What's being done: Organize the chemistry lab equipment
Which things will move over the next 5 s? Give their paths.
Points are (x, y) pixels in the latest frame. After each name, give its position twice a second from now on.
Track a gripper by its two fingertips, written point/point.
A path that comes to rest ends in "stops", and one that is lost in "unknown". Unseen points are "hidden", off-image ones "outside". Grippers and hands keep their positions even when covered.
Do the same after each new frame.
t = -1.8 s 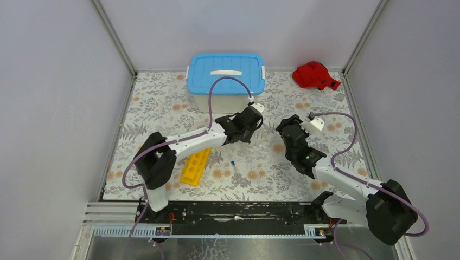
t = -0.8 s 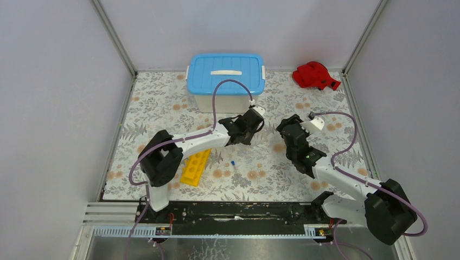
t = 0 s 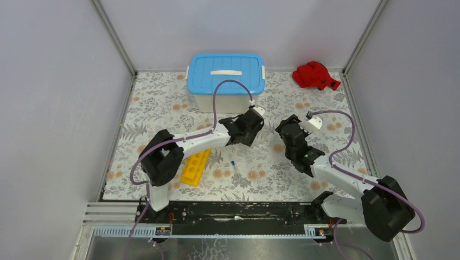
clear test tube with blue cap: (235, 169) (235, 169) (235, 169) (235, 169) (235, 169) (234, 170) (234, 170) (235, 163) (240, 155) stops
robot's left gripper: (241, 135)/(248, 139) (242, 126)/(252, 130) (224, 120)/(237, 124) (215, 128)/(228, 131) (211, 131)/(224, 134) (211, 132)/(224, 135) (210, 133)/(224, 135) (212, 131)/(227, 134) (219, 126)/(233, 128) (229, 135)/(240, 137) (231, 138)/(241, 139)
robot's right gripper: (283, 121)/(293, 128) (279, 121)/(290, 127) (256, 139)/(267, 138) (239, 169)/(248, 164) (233, 173)/(242, 168) (234, 173)/(240, 170) (235, 172)/(237, 171) (237, 168)/(239, 167) (243, 159)/(244, 157) stops

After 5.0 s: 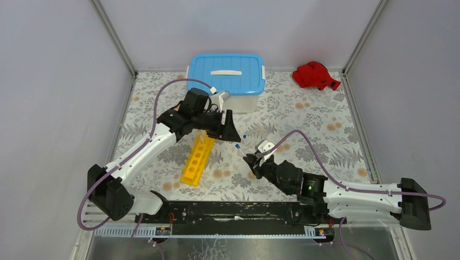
clear test tube with blue cap: (242, 152) (240, 153) (239, 154) (237, 154) (235, 154) (234, 153) (235, 150) (238, 139) (240, 127) stops
robot's left gripper: (232, 137)/(241, 139) (232, 140)/(240, 142) (232, 146)/(239, 147) (234, 150)/(238, 151) (234, 151)/(238, 152) (236, 152)/(237, 152) (236, 150)/(237, 150) (241, 129)/(242, 130) (244, 118)/(246, 119) (239, 119)/(241, 120) (239, 122)/(241, 123)
robot's right gripper: (244, 156)/(245, 155) (243, 158)/(244, 157) (242, 159)/(244, 157) (241, 159)/(242, 157) (240, 160)/(241, 158) (240, 160)/(241, 158) (238, 161)/(244, 154) (242, 159)/(252, 149) (249, 154)/(262, 146) (254, 152)/(268, 146) (256, 153)/(269, 147)

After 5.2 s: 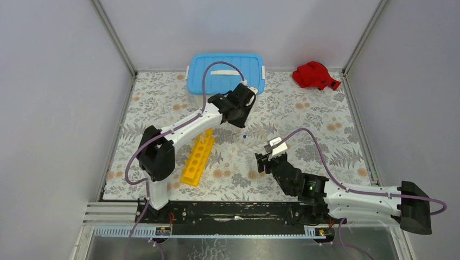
robot's left gripper: (239, 123)/(241, 124) (239, 125)/(240, 125) (239, 126)/(240, 126) (239, 126)/(240, 127) (239, 127)/(241, 127) (239, 129)/(240, 130) (237, 130)/(241, 132) (240, 122)/(248, 126) (231, 94)/(248, 99) (161, 86)/(182, 79) (142, 114)/(159, 103)
robot's right gripper: (256, 153)/(269, 147) (256, 153)/(270, 147) (257, 153)/(270, 147) (257, 152)/(271, 147) (257, 153)/(270, 147) (257, 152)/(270, 147) (257, 152)/(271, 147) (257, 152)/(271, 147) (256, 132)/(272, 128) (279, 93)/(299, 95) (301, 90)/(320, 96)

